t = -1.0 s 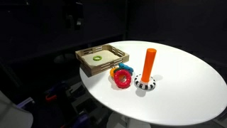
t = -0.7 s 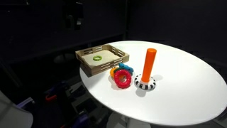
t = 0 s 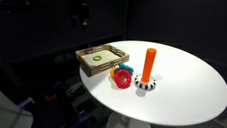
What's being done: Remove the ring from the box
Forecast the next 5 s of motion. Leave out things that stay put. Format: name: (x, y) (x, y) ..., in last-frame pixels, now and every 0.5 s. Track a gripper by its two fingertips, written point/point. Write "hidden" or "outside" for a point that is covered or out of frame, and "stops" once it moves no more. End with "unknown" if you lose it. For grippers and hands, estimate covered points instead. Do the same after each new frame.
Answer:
small lime green ring: (97, 58) (97, 58) (97, 58) (97, 58) (97, 58) (97, 58) (97, 58) (97, 58) (97, 58) (98, 58) (101, 55)
gripper: (83, 30)/(75, 29) (94, 33)/(87, 30) (99, 42)/(93, 39) (100, 48)/(94, 44) (101, 49)/(95, 45) (101, 54)/(95, 49) (100, 56)/(94, 52) (101, 58)/(95, 54) (102, 59)/(96, 55) (102, 59)/(98, 56) (106, 56)/(102, 53)

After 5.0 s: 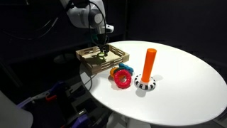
small lime green ring: (101, 55) (107, 53) (113, 55) (117, 59) (119, 63) (119, 65) (116, 68) stops
gripper: (106, 56)/(102, 53) (112, 53)/(108, 50) (119, 57)/(115, 54) (123, 62)/(120, 58) (124, 65)/(121, 61) (124, 67)/(122, 62) (124, 67)/(121, 61) (122, 65)/(118, 58) (113, 57)/(108, 52) (106, 48)/(101, 44) (101, 37)/(96, 34)

